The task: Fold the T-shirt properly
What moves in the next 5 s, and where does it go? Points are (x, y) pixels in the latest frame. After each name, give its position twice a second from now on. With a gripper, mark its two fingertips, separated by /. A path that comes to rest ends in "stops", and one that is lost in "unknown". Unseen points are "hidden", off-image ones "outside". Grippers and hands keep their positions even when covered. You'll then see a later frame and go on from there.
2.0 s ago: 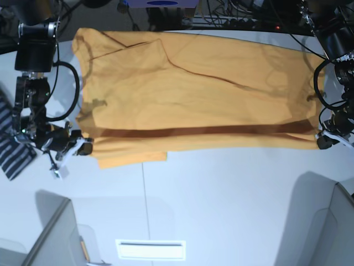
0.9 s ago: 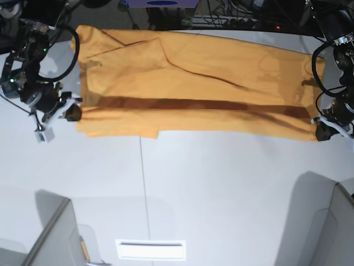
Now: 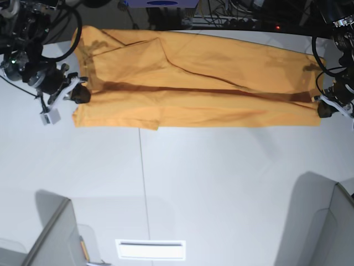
orange T-shirt: (192, 81) (191, 78) (191, 78) (191, 78) (191, 78) (192, 79) (198, 89) (184, 106) (178, 103) stops
robot's left gripper: (320, 115)/(319, 116) (321, 118)/(320, 118) (320, 112)/(319, 112) (318, 108)/(317, 108) (330, 109)/(313, 110) (313, 110)/(312, 110) (306, 97)/(306, 97) (309, 131)/(309, 131) (332, 119)/(332, 119) (329, 120)/(308, 125) (314, 129)/(293, 133)
robot's right gripper: (87, 104)/(86, 104) (73, 97)/(73, 97) (79, 89)/(79, 89) (80, 81)/(80, 81) (75, 80)/(65, 78) (99, 80)/(98, 80) (108, 98)/(108, 98) (92, 110)/(92, 110) (105, 107)/(105, 107) (114, 97)/(114, 97) (114, 98)/(114, 98)

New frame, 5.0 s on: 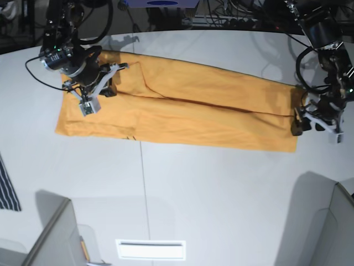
orange T-shirt: (178, 103) (178, 103) (183, 103) (188, 103) (190, 103) (178, 101) (167, 101) (162, 100) (158, 100) stops
robot's left gripper: (314, 129)/(293, 133) (308, 126)/(288, 131) (298, 125)/(295, 125) (306, 124)/(305, 124) (309, 130)/(308, 130) (274, 129)/(273, 129) (226, 125)/(224, 124) (190, 118)/(189, 117) (171, 113)/(170, 113) (170, 112)/(169, 111) (173, 109)/(165, 106)
robot's right gripper: (114, 98)/(114, 98) (114, 98)/(114, 98) (114, 98)/(114, 98) (108, 107)/(108, 107) (105, 105)/(105, 105) stops

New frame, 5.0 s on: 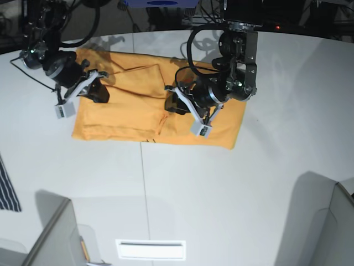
orange T-shirt: (158, 100) (158, 100) (158, 100) (158, 100) (158, 100) (158, 100) (155, 99) (142, 105) (157, 106) (168, 106) (175, 105)
robot's left gripper: (173, 109)/(165, 106) (144, 117)/(124, 109) (243, 129)/(243, 129) (298, 117)/(298, 117) (297, 114)/(297, 114) (275, 114)/(275, 114) (238, 114)/(238, 114) (216, 108)/(216, 108) (209, 110)/(209, 110) (209, 110)/(209, 110) (213, 109)/(213, 109)
robot's right gripper: (105, 104)/(104, 104) (98, 106)/(98, 106) (77, 111)/(63, 105) (81, 109)/(70, 99) (104, 108)/(92, 100) (107, 103)/(100, 99) (98, 103)/(97, 102) (91, 120)/(90, 120) (134, 123)/(132, 123) (169, 122)/(167, 122) (191, 111)/(186, 111)

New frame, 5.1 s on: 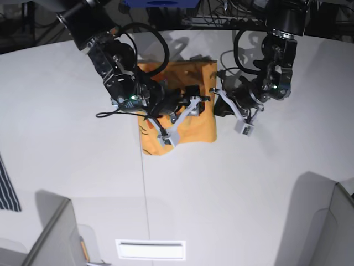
robot's left gripper: (218, 110)/(218, 110) (263, 114)/(263, 114) (282, 119)/(282, 119) (281, 117)/(281, 117) (281, 116)/(281, 116) (283, 116)/(283, 116) (283, 115)/(283, 115) (283, 114)/(283, 114) (283, 115)/(283, 115) (283, 113)/(283, 113) (280, 108)/(280, 108)
robot's right gripper: (200, 113)/(181, 112) (228, 99)/(202, 103) (208, 115)/(191, 120) (172, 113)/(172, 113) (190, 92)/(169, 97) (188, 97)/(166, 104) (187, 105)/(173, 109) (189, 113)/(188, 114) (215, 138)/(215, 139) (221, 161)/(216, 162) (212, 157)/(201, 159)

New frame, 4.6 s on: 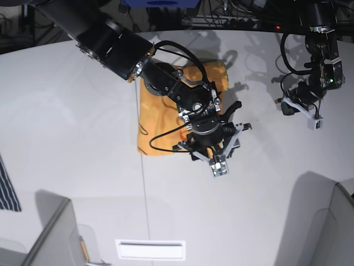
orange T-shirt: (180, 109) (180, 108) (180, 108) (180, 108) (183, 108) (194, 101) (179, 77) (180, 78) (176, 94) stops
robot's left gripper: (283, 112)/(283, 112) (280, 109)/(280, 109) (255, 115)/(255, 115) (221, 118)/(194, 111) (200, 120)/(188, 116) (205, 119)/(203, 115) (185, 95)/(186, 90) (183, 97)/(184, 92) (177, 118)/(180, 107) (180, 162)/(176, 132) (226, 85)/(226, 85)
robot's right gripper: (226, 160)/(212, 164) (202, 143)/(201, 143) (173, 141)/(173, 141) (111, 114)/(111, 114) (106, 95)/(106, 95) (79, 74)/(79, 74) (74, 55)/(74, 55) (78, 55)/(78, 55) (78, 52)/(78, 52) (68, 57)/(68, 57) (80, 9)/(80, 9)

